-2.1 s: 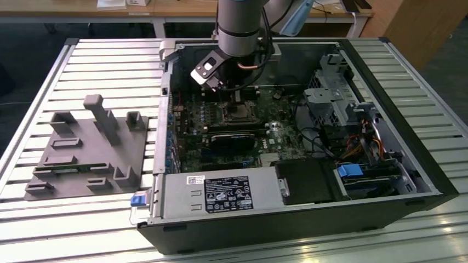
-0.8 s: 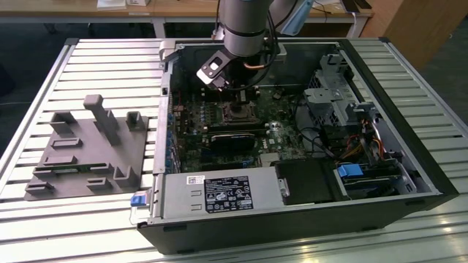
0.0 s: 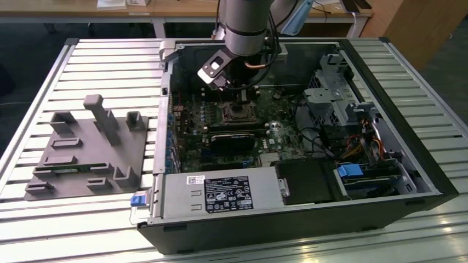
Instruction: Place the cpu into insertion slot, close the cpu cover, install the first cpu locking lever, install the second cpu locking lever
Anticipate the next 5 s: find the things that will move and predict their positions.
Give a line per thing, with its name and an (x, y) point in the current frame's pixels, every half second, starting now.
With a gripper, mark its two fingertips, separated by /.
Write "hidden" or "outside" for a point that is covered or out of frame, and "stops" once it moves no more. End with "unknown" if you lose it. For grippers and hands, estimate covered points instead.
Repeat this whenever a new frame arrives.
gripper: (237, 113)/(237, 113) (237, 113)/(237, 113) (237, 113)/(237, 112) (237, 112)/(237, 112) (237, 112)/(237, 111) (237, 110)/(237, 110) (238, 108)/(238, 108) (238, 106)/(238, 106) (238, 104)/(238, 104) stops

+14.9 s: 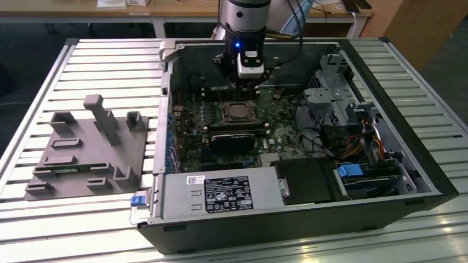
gripper: (239, 100)/(239, 100) (239, 101)/(239, 100) (239, 101)/(239, 100) (239, 101)/(239, 101) (239, 101)/(239, 101) (239, 101)/(239, 101) (239, 101)/(239, 101) (239, 101)/(239, 101) (236, 101)/(236, 101) (233, 101)/(232, 101) (229, 101)/(229, 101)

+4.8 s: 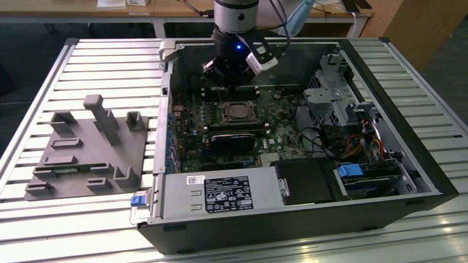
gripper: (231, 101)/(230, 101) (227, 101)/(227, 101) (225, 101)/(225, 101) (222, 101)/(222, 101) (219, 101)/(219, 101) (216, 100)/(216, 100) (215, 99)/(214, 99) (213, 98)/(213, 98) (213, 95)/(213, 96) stops

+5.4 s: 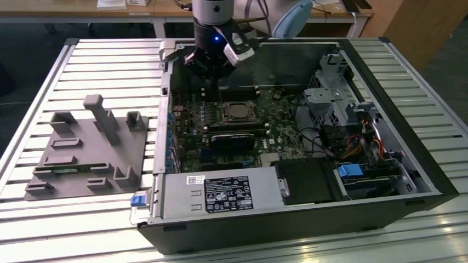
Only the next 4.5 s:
metal cpu locking lever: (220, 96) (225, 96) (229, 97) (234, 97) stops
gripper: (215, 93)/(215, 93) (218, 93)/(217, 93) (221, 93)/(221, 93) (226, 93)/(225, 93) (227, 92)/(226, 92) (227, 92)/(227, 92) stops

